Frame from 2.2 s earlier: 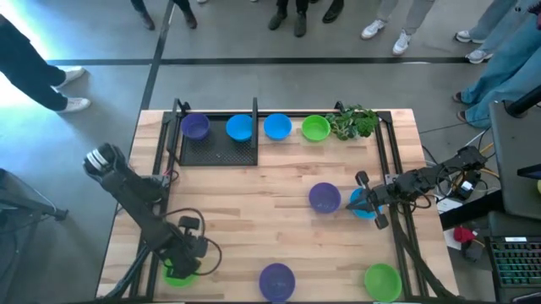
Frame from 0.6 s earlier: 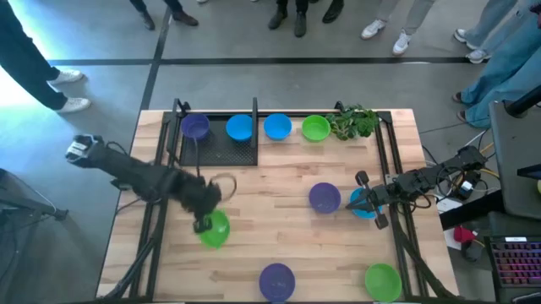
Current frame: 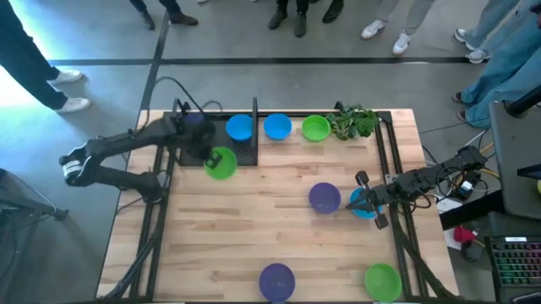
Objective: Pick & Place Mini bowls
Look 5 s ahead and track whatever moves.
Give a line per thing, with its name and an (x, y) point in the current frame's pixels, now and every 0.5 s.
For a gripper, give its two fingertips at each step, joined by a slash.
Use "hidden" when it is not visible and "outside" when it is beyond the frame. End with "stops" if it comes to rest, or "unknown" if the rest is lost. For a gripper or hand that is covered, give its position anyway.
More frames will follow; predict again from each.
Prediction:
green bowl: (220, 163) (218, 152) stops
robot's left gripper: (209, 155)/(209, 155) (208, 144)/(208, 144) (208, 140)/(208, 140) (207, 142)/(207, 142) (207, 142)/(208, 142) (207, 141)/(208, 141) (214, 130)/(214, 131) (228, 158)/(229, 159) (234, 172)/(234, 173) (238, 174)/(238, 175) (239, 174)/(239, 175)
robot's right gripper: (346, 208)/(346, 208) (346, 208)/(346, 208) (346, 208)/(346, 208) (346, 208)/(346, 208) (346, 208)/(346, 208) (346, 208)/(346, 208) (345, 205)/(345, 205) (342, 187)/(342, 187) (345, 180)/(345, 180) (341, 180)/(341, 180) (337, 182)/(338, 178)

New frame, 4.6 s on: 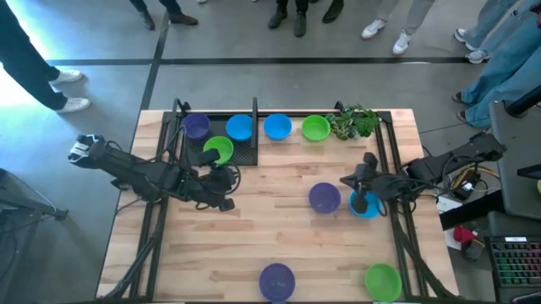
purple bowl: (325, 198) (325, 198) (325, 198) (325, 198) (325, 198) (325, 198) (309, 180) (300, 168) (291, 156) (283, 147) (278, 146)
robot's left gripper: (238, 174)/(238, 175) (239, 174)/(239, 175) (239, 174)/(240, 175) (240, 174)/(240, 175) (240, 174)/(240, 175) (240, 174)/(240, 175) (242, 174)/(242, 176) (252, 163)/(254, 170) (263, 152)/(267, 158) (269, 149)/(273, 155) (263, 142)/(268, 147)
robot's right gripper: (340, 180)/(340, 180) (335, 182)/(337, 178) (332, 186)/(335, 181) (331, 187)/(334, 182) (331, 190)/(333, 185) (328, 186)/(328, 186) (313, 165)/(313, 164) (303, 146)/(303, 146) (300, 136)/(300, 136) (291, 133)/(291, 133) (287, 133)/(287, 133)

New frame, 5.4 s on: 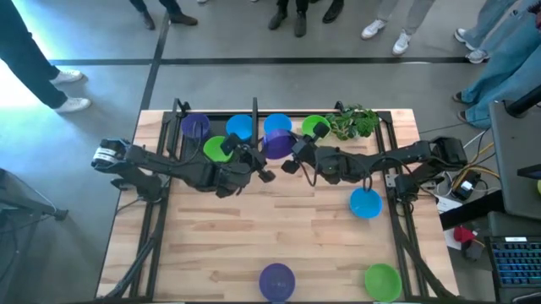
purple bowl: (277, 144) (277, 143) (277, 143) (265, 137) (245, 128) (226, 119) (212, 118) (205, 125) (202, 124) (198, 124) (196, 124)
robot's left gripper: (263, 137)/(268, 142) (263, 134)/(268, 138) (264, 134)/(264, 135) (264, 132)/(264, 132) (242, 117)/(242, 117) (214, 108)/(214, 108) (196, 101)/(196, 101) (200, 112)/(200, 112) (193, 110)/(193, 110) stops
robot's right gripper: (287, 132)/(287, 132) (287, 132)/(287, 132) (287, 133)/(287, 132) (283, 139)/(288, 132) (285, 146)/(292, 135) (290, 149)/(297, 139) stops

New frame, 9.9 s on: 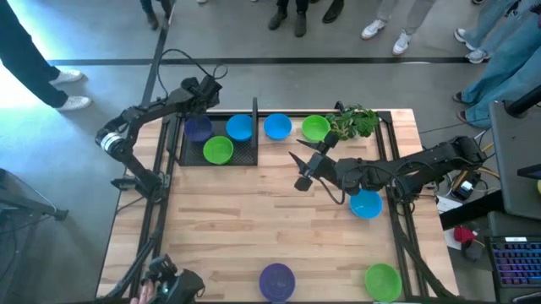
robot's left gripper: (195, 100)/(196, 104) (206, 99)/(209, 104) (225, 132)/(226, 137) (233, 168)/(234, 173) (254, 213)/(253, 218) (259, 244)/(259, 250) (267, 266)/(267, 271) (267, 266)/(268, 272) (267, 265)/(267, 270) stops
robot's right gripper: (290, 151)/(297, 141) (295, 150)/(302, 139) (300, 165)/(305, 153) (302, 181)/(303, 169) (311, 209)/(308, 197) (317, 222)/(312, 210) (321, 230)/(315, 217) (332, 247)/(324, 236) stops

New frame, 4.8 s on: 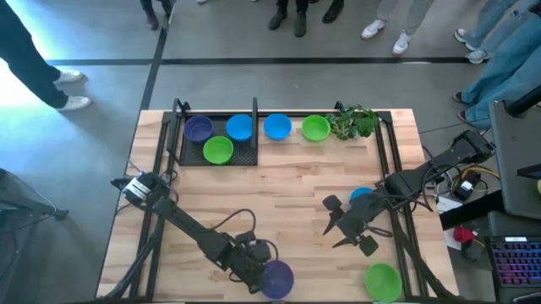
purple bowl: (276, 279) (272, 279) (265, 281) (257, 248) (244, 202) (231, 164) (213, 131) (201, 122) (198, 124) stops
robot's left gripper: (266, 263)/(267, 268) (264, 266)/(264, 269) (264, 264)/(264, 264) (253, 231)/(253, 231) (236, 187)/(236, 187) (223, 152)/(223, 152) (203, 122)/(203, 122) (190, 108)/(190, 108) (193, 112)/(193, 112) stops
robot's right gripper: (333, 247)/(324, 236) (333, 247)/(324, 236) (333, 247)/(324, 236) (327, 240)/(319, 228) (308, 208)/(307, 195) (298, 167)/(300, 155) (298, 148)/(301, 136) stops

